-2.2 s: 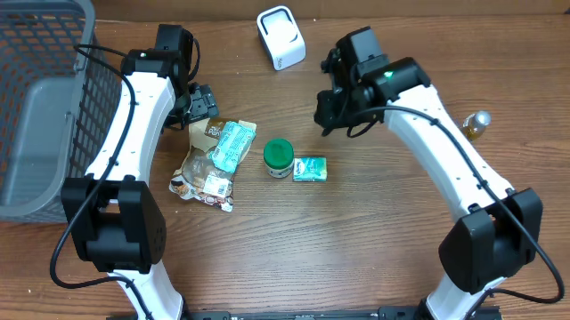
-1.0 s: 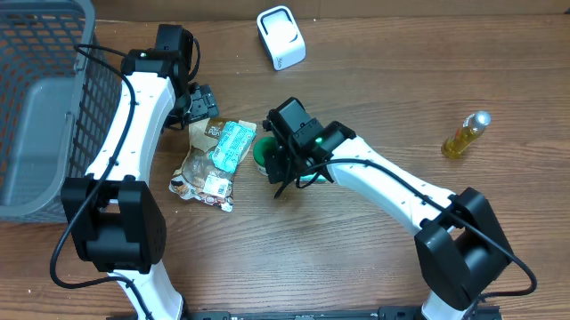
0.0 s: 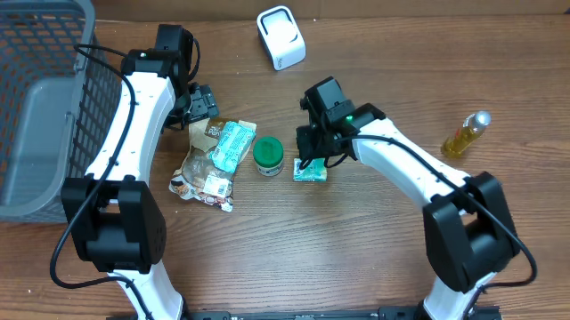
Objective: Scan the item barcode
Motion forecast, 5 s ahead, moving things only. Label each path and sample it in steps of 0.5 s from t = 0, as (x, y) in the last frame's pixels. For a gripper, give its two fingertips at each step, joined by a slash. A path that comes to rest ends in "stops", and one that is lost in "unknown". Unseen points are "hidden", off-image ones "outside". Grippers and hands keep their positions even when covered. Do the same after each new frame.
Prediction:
small teal tissue packet: (310, 169) (320, 178) (345, 187) (343, 186) hidden (333, 176) stops
robot's left gripper: (163, 129)/(205, 114) (163, 129)/(205, 115) (163, 129)/(205, 114) (163, 129)/(205, 115) (163, 129)/(205, 115) (163, 129)/(204, 114) (166, 117)/(207, 101) (265, 104)/(265, 104) (308, 150)/(308, 150) (318, 165)/(318, 165) (323, 178)/(324, 178)
robot's right gripper: (305, 147)/(305, 147) (321, 168)/(321, 168) (365, 172)/(368, 173) (369, 204)/(369, 204) (331, 202)/(331, 202) (325, 175)/(331, 176) (328, 164)/(349, 167) (336, 160)/(359, 164) (341, 167)/(365, 173) (343, 175)/(354, 178) (339, 174)/(350, 177)

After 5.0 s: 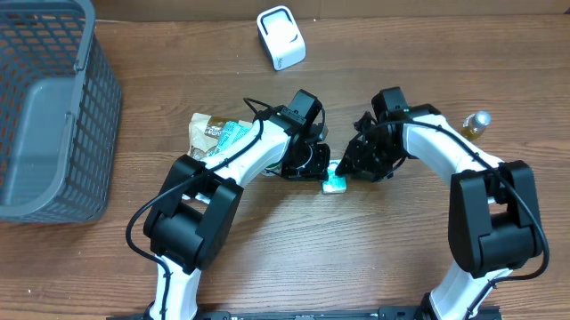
small teal tissue packet: (333, 176) (333, 176) (333, 176) (331, 175) (325, 175) (316, 171) (315, 160) (318, 156) (320, 154) (322, 136) (332, 90)
robot's left gripper: (323, 178)/(324, 178) (320, 179)/(320, 179) (319, 179)/(319, 179) (320, 177)/(320, 177) (300, 112)/(312, 110) (192, 117)/(217, 106) (164, 126)/(205, 108) stops
robot's right gripper: (339, 174)/(350, 177) (334, 178)/(344, 182) (331, 177)/(342, 181) (336, 179)/(338, 180) (334, 180)/(334, 180) (325, 178)/(325, 178) (324, 168)/(324, 168) (332, 164)/(332, 164) (332, 159)/(332, 159) (330, 139)/(330, 139) (340, 108)/(340, 108)

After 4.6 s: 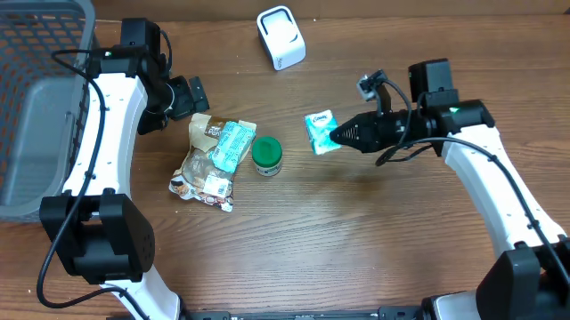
small teal tissue packet: (322, 132) (335, 80) (327, 3) hidden hidden hidden hidden hidden (361, 113) (393, 148) (396, 148)
robot's right gripper: (333, 136)/(333, 136) (347, 84)/(347, 84) (333, 5)/(333, 5) (292, 25)/(292, 25) (286, 30)/(286, 30) (292, 23)/(292, 23) (297, 27)/(297, 27) (313, 19)/(313, 19) (368, 101)/(368, 101) (399, 141)/(407, 142) (378, 137)/(391, 140)

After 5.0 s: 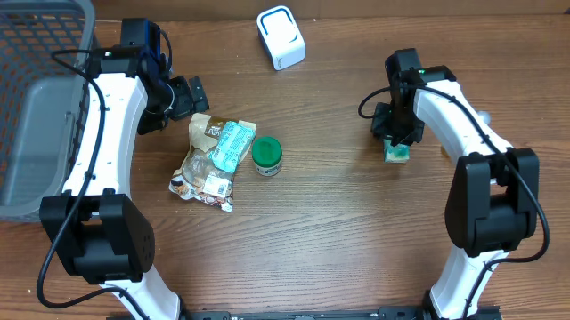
small teal tissue packet: (396, 148) (397, 148) (406, 151) (420, 154) (426, 154) (426, 154) hidden hidden hidden (426, 154) (426, 154)
white jar with green lid: (267, 156) (267, 156) (267, 156) (267, 156) (267, 156) (267, 156) (267, 156) (267, 156) (267, 156) (272, 155) (295, 152)
robot's right gripper: (378, 137)/(391, 140) (367, 146)/(377, 148) (380, 143)/(389, 145) (399, 151)/(409, 153) (367, 146)/(380, 150) (305, 133)/(335, 141) (297, 118)/(328, 124) (260, 137)/(297, 139) (249, 135)/(286, 138) (258, 151)/(287, 152) (271, 160)/(294, 157)

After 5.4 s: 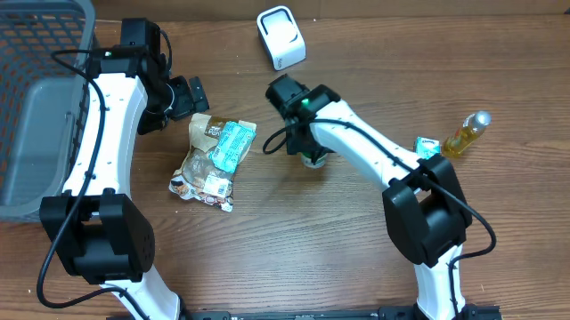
white jar with green lid: (313, 149) (315, 149) (314, 148) (313, 148) (312, 148) (313, 149) (320, 156) stops
robot's right gripper: (302, 146)/(332, 145) (303, 139)/(343, 147) (293, 138)/(329, 155) (299, 142)/(328, 156) (298, 146)/(330, 158) (302, 150)/(328, 160) (310, 162)/(335, 161) (304, 163)/(345, 159) (311, 158)/(337, 163) (308, 152)/(348, 159) (307, 153)/(346, 159)

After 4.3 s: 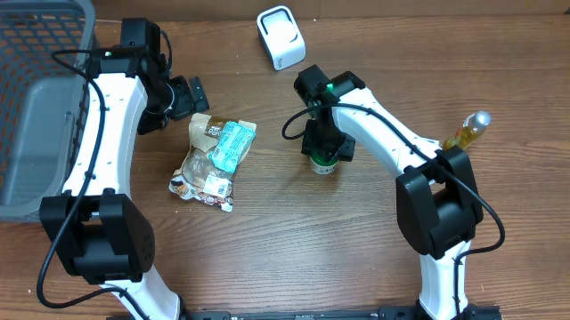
white jar with green lid: (324, 155) (324, 155) (324, 155) (323, 155) (323, 155) (323, 155) (323, 154) (323, 153) (320, 155) (310, 165) (293, 172)
robot's right gripper: (315, 154)/(339, 158) (307, 150)/(347, 157) (306, 153)/(344, 159) (311, 159)/(349, 165) (311, 159)/(350, 165) (308, 159)/(347, 166) (314, 160)/(337, 164) (309, 154)/(338, 160) (314, 153)/(337, 157) (302, 157)/(326, 165) (277, 169)/(299, 184)

